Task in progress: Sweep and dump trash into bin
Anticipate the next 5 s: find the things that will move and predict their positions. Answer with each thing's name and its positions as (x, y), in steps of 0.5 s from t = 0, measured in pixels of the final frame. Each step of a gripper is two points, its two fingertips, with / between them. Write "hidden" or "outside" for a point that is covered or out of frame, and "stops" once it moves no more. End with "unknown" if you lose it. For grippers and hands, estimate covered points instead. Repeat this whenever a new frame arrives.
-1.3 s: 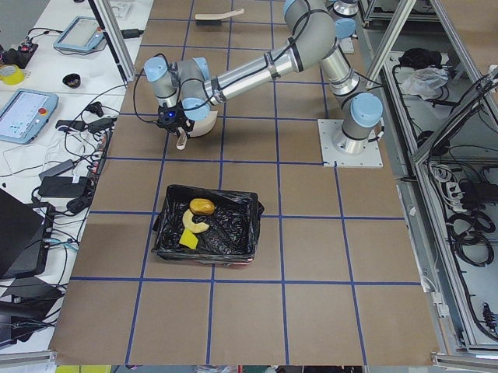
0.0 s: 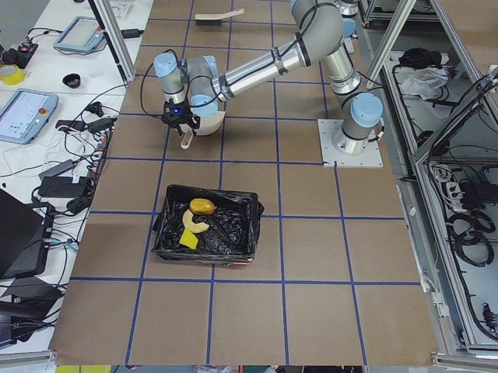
black robot gripper: (180, 134)/(195, 135) (172, 132)/(191, 134) (164, 129)/(187, 134) (160, 127)/(185, 134) (170, 128)/(193, 138) (181, 128)/(201, 143) (196, 111)/(209, 124) (211, 93)/(216, 105) (222, 78)/(222, 90) (228, 67)/(227, 79) (234, 56)/(232, 67)

